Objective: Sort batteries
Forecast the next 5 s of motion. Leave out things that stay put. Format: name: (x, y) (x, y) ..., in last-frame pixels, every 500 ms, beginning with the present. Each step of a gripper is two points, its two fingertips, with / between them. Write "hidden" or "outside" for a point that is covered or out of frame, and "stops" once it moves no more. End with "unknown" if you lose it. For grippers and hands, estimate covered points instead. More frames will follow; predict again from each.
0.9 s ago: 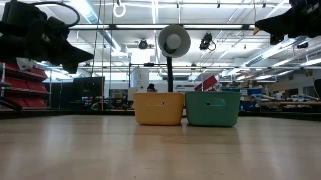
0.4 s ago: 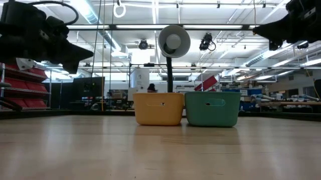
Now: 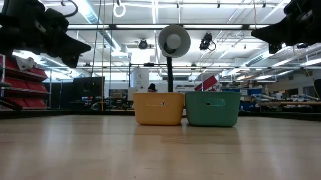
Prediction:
robot's left gripper: (90, 47)/(90, 47) (77, 47)/(77, 47) (83, 48)/(83, 48) (81, 43)/(81, 43) (79, 46)/(79, 46) (81, 41)/(81, 40) (84, 47)/(84, 47) (87, 59)/(86, 59) (81, 54)/(81, 54) (83, 56)/(83, 55) (86, 51)/(85, 50)
robot's right gripper: (252, 34)/(252, 34) (252, 38)/(252, 38) (250, 37)/(250, 37) (251, 41)/(251, 41) (248, 42)/(248, 42) (248, 41)/(248, 41) (251, 45)/(251, 45) (249, 47)/(249, 47) (257, 39)/(257, 39) (253, 38)/(253, 38) (254, 36)/(254, 36)

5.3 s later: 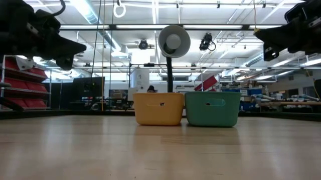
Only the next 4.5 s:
robot's right gripper: (256, 35)/(256, 35) (259, 29)/(259, 29) (260, 23)/(260, 23) stops

